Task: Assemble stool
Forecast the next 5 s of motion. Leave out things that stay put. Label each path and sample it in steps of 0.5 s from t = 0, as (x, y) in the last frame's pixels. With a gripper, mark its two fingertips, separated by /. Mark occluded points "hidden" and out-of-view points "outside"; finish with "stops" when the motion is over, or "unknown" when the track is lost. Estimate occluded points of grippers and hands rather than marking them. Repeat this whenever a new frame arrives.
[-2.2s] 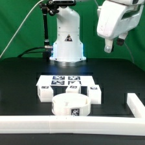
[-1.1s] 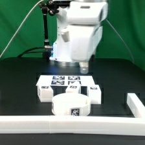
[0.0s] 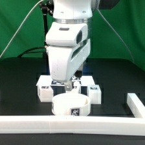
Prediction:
white round stool seat: (71, 105) (71, 105) (71, 105) (72, 106) (73, 106) (73, 106) (74, 106) (75, 108) (72, 109) (91, 111) (114, 111)
gripper: (70, 88)/(77, 78) (65, 96)/(75, 85) (67, 101)/(77, 89) (68, 102)/(78, 90) (72, 103)/(82, 92) (71, 105)/(81, 93) (73, 103)/(79, 97) (75, 100)/(76, 100) (76, 100)/(76, 100) (95, 102)/(96, 102) (121, 104)/(121, 104)

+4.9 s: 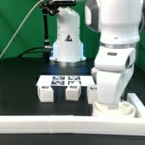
gripper: (118, 104)/(119, 103) (121, 104)/(121, 104) (116, 101)/(123, 92) (102, 91)/(113, 82) (96, 90)/(108, 81) (85, 88)/(105, 84) (83, 87)/(107, 85) (82, 86)/(107, 87) (81, 86)/(105, 87) (79, 86)/(103, 86) (80, 86)/(103, 86)

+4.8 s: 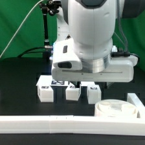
white stool leg: (94, 93) (94, 93) (94, 93) hidden hidden hidden hidden hidden (102, 72) (104, 73) (106, 76)
gripper: (80, 87)/(104, 87) (80, 87)/(102, 87) (84, 90)/(107, 89) (82, 96)/(105, 95) (86, 96)/(100, 96) (87, 95)/(99, 95) (89, 75)/(102, 75) (89, 76)/(102, 75) (94, 68)/(108, 67) (98, 68)/(112, 66) (97, 65)/(113, 64)

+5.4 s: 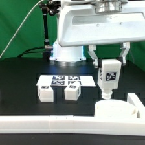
white stool leg: (109, 78) (114, 84) (119, 91) (119, 95) (119, 95) (119, 93) (118, 95) (116, 99) (116, 101) stops
gripper: (101, 67)/(117, 65) (110, 76)/(125, 74) (111, 78)/(126, 77) (113, 84)/(127, 83) (113, 84)/(127, 83) (112, 82)/(127, 80) (111, 84)/(126, 82) (110, 89)/(124, 87) (110, 91)/(124, 89) (105, 91)/(128, 88) (106, 85)/(133, 81)

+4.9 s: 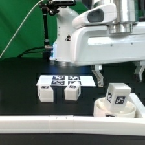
white stool leg: (117, 101) (117, 101) (117, 101) (117, 101) (116, 101) (116, 100) (118, 100) (122, 99) (124, 98) (125, 98) (125, 97)
gripper: (106, 86)/(133, 83) (105, 86)/(132, 83) (102, 91)/(128, 86) (102, 93)/(128, 88) (107, 92)/(121, 89) (107, 91)/(122, 89) (112, 90)/(127, 91) (120, 88)/(132, 91) (128, 88)/(136, 93) (136, 87)/(139, 93) (133, 78)/(143, 88)

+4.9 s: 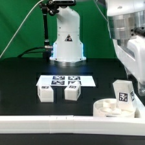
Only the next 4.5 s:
gripper: (132, 81)/(142, 91) (131, 78)/outside (125, 75)/outside (123, 80)/outside (126, 83)/outside (129, 87)/(141, 78) (125, 91)/(131, 81) (121, 95)/(129, 87) (126, 93)/(131, 88) (125, 93)/(131, 88)

